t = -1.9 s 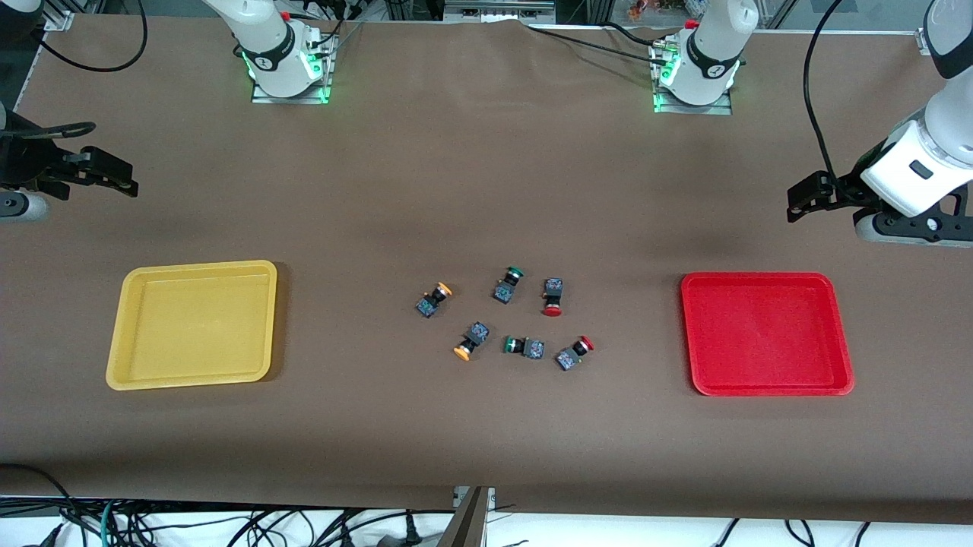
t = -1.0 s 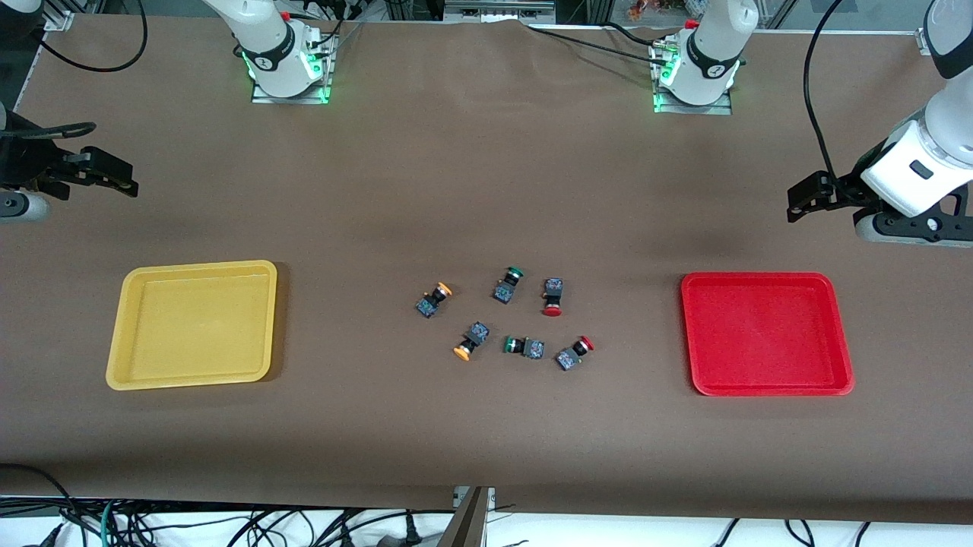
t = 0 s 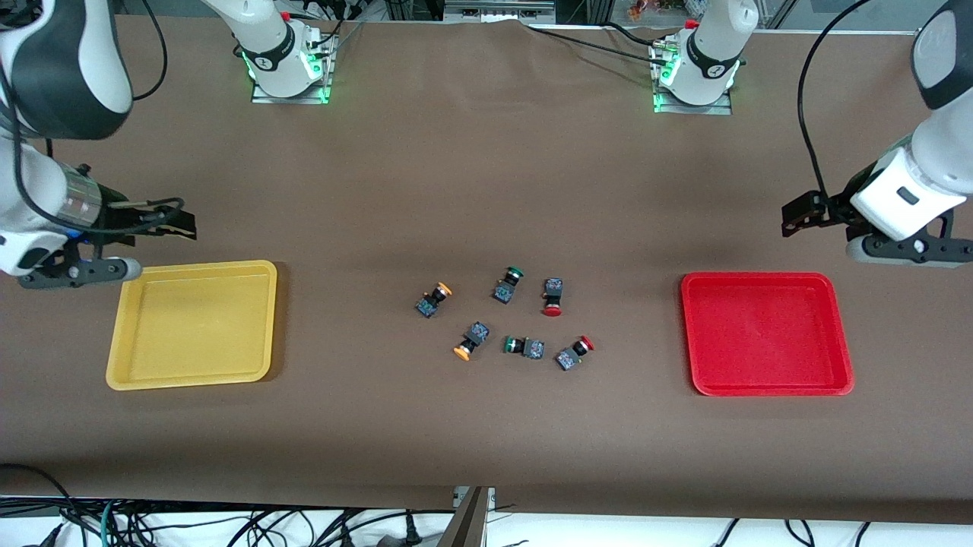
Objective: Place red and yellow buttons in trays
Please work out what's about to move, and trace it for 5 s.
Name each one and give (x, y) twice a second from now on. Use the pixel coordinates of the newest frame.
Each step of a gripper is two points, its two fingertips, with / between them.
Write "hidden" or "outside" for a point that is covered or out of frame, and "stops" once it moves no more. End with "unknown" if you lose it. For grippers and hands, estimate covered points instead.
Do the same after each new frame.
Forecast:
yellow push button: (433, 299) (433, 299) (433, 299) (433, 299) (433, 299) (433, 299) (433, 299) (385, 306) (294, 312) (203, 318) (160, 325)
robot's left gripper: (785, 232)/(844, 235) (758, 266)/(812, 270) (709, 274)/(761, 279) (637, 281)/(687, 281) (591, 287)/(638, 284) (560, 292)/(603, 288) (546, 299)/(585, 295) (542, 299)/(581, 295) (538, 296)/(576, 292) (537, 295)/(573, 291) (545, 295)/(563, 293)
robot's right gripper: (136, 242)/(192, 236) (230, 282)/(280, 284) (335, 300)/(376, 315) (399, 301)/(434, 321) (410, 303)/(444, 322) (412, 302)/(444, 320) (421, 307)/(436, 315) (374, 316)/(389, 323) (254, 327)/(272, 330) (172, 325)/(190, 325) (150, 336)/(169, 334)

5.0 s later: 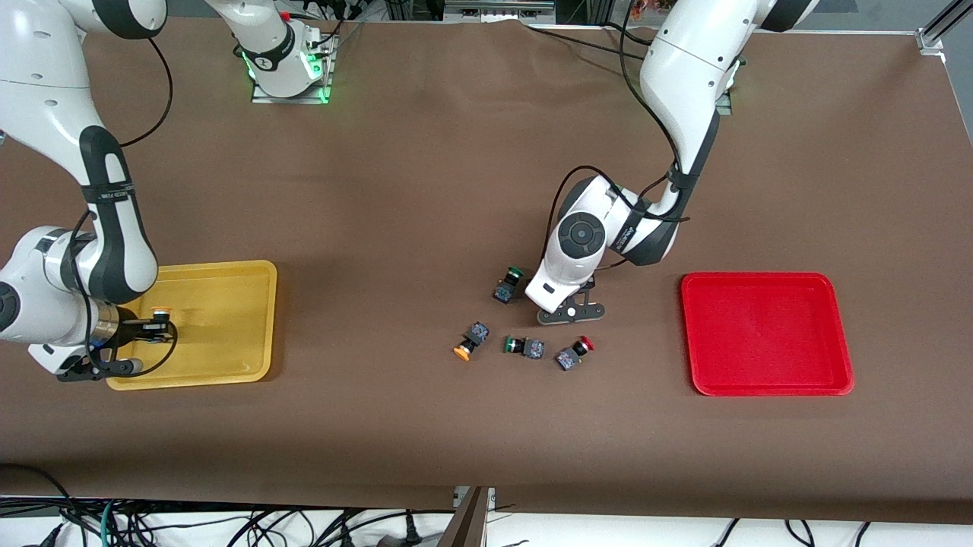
red push button: hidden (620, 313) (734, 326) (730, 334) (724, 336) (724, 336) (724, 336) hidden (724, 336) stops
robot's left gripper: (546, 295)/(563, 293) (612, 308)/(632, 305) (718, 324)/(738, 321) (719, 335)/(737, 333) (710, 336)/(735, 333) (719, 344)/(761, 340) (711, 346)/(756, 345) (641, 335)/(686, 344) (596, 334)/(636, 354) (568, 340)/(604, 362) (567, 344)/(597, 363)
robot's right gripper: (149, 337)/(168, 335) (147, 338)/(165, 335) (134, 339)/(171, 334) (153, 345)/(195, 338) (213, 343)/(255, 343) (290, 328)/(329, 340) (343, 322)/(380, 340) (401, 323)/(432, 345) (440, 312)/(470, 334) (456, 310)/(485, 332) (458, 315)/(487, 336)

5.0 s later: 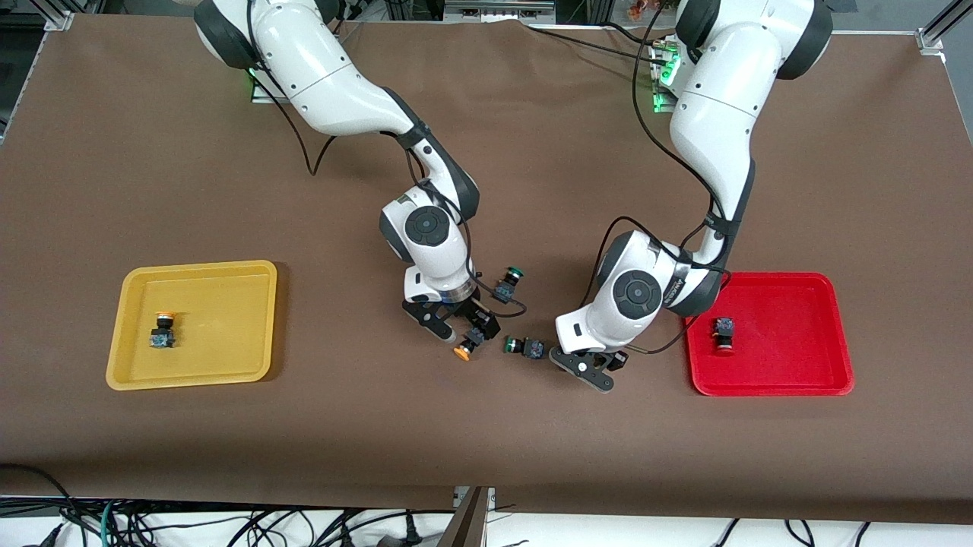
yellow push button: (471, 340) (457, 342) (407, 347) (356, 353) (284, 356) (230, 345) (217, 337) (218, 333) stops
red push button: hidden hidden hidden hidden (745, 352) (776, 346) stops
robot's left gripper: (568, 345)/(595, 362) (573, 350)/(588, 360) (576, 355)/(592, 364) (628, 346)/(645, 356) (744, 344)/(760, 358) (779, 339)/(796, 348) (770, 340)/(788, 340) (763, 342)/(801, 337) (800, 328)/(846, 322) (810, 277)/(864, 275) (778, 222)/(835, 225)
robot's right gripper: (459, 315)/(488, 336) (468, 320)/(487, 333) (454, 336)/(467, 345) (369, 333)/(386, 339) (273, 329)/(292, 333) (215, 321)/(234, 324) (208, 313)/(225, 315) (210, 308)/(230, 311) (168, 319)/(213, 318) (123, 301)/(176, 295) (86, 245)/(146, 237)

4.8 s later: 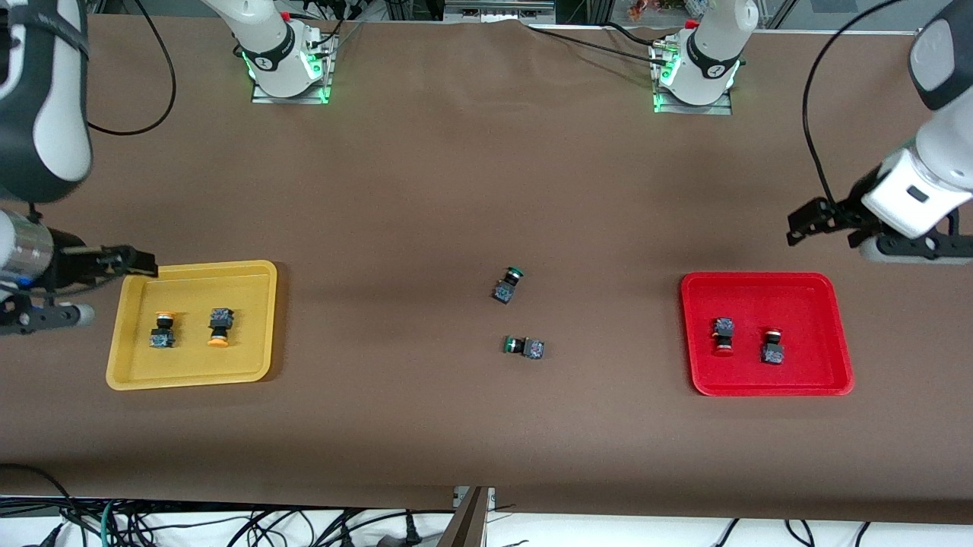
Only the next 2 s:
robot's left gripper: (792, 242)/(848, 243) (787, 218)/(844, 221) (803, 201)/(862, 202) (797, 197)/(856, 200) unknown
robot's right gripper: (96, 279)/(154, 272) (68, 218)/(131, 209) (53, 173)/(118, 164) (62, 178)/(126, 168) unknown

